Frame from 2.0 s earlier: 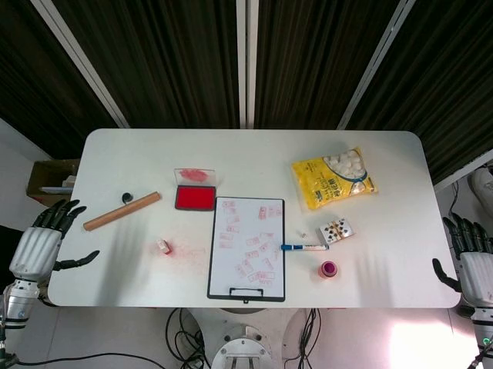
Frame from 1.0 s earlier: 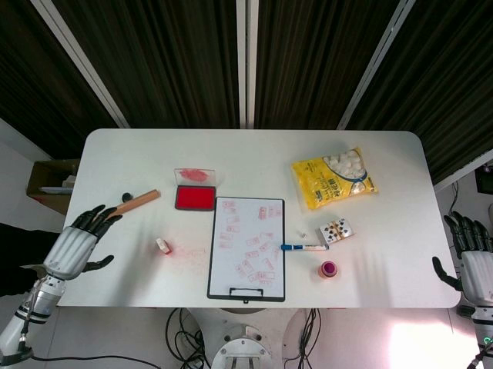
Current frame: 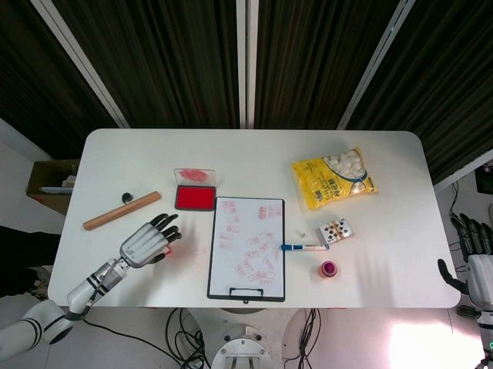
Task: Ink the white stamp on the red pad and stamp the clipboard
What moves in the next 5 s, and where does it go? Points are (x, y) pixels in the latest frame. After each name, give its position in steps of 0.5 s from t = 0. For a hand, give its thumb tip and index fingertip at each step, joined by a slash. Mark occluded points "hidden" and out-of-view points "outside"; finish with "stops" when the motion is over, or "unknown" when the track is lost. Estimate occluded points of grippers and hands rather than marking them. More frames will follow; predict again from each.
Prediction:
white stamp: (164, 247) (164, 245) (164, 244) (166, 244) (166, 244) (164, 241) (170, 232) (184, 213) (193, 204) (193, 196) (193, 196)
left robot hand: (165, 254)/(181, 236) (166, 250)/(179, 234) (161, 248)/(171, 232) (163, 245)/(171, 234) (163, 245)/(169, 235) (164, 244)/(168, 235) (170, 235)/(172, 226) (184, 216)/(185, 207) (195, 207)/(194, 198) (194, 200)/(193, 190) (194, 200)/(194, 191)

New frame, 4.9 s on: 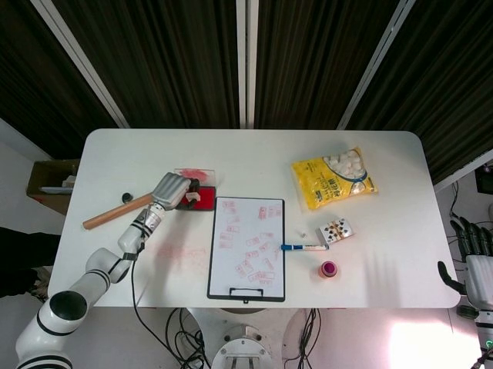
white stamp: (193, 196) (193, 196) (193, 194) (213, 201) (227, 234) (224, 250) (224, 251) (224, 251) (225, 252) (225, 252) (207, 237)
left robot hand: (194, 200)/(194, 191) (194, 199)/(193, 190) (194, 198)/(193, 189) (213, 205)/(213, 196) (229, 238)/(232, 228) (226, 254)/(229, 244) (226, 255)/(228, 246) (226, 255)/(229, 246) (227, 257)/(230, 247) (227, 257)/(230, 247) (209, 241)/(210, 231)

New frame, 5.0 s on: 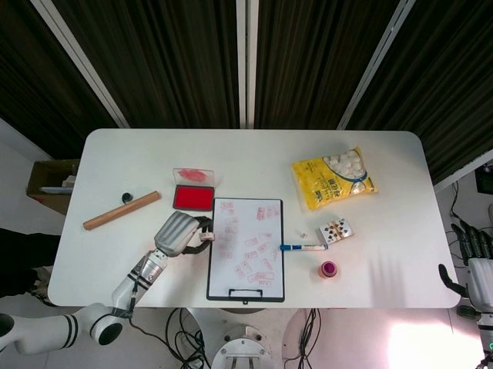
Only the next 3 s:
white stamp: (207, 237) (166, 247) stops
left robot hand: (209, 241)/(210, 231) (167, 251)/(166, 241) (166, 256)/(165, 247) (166, 255)/(166, 246) (165, 254)/(170, 243) (163, 254)/(170, 241) (116, 244)/(119, 219)

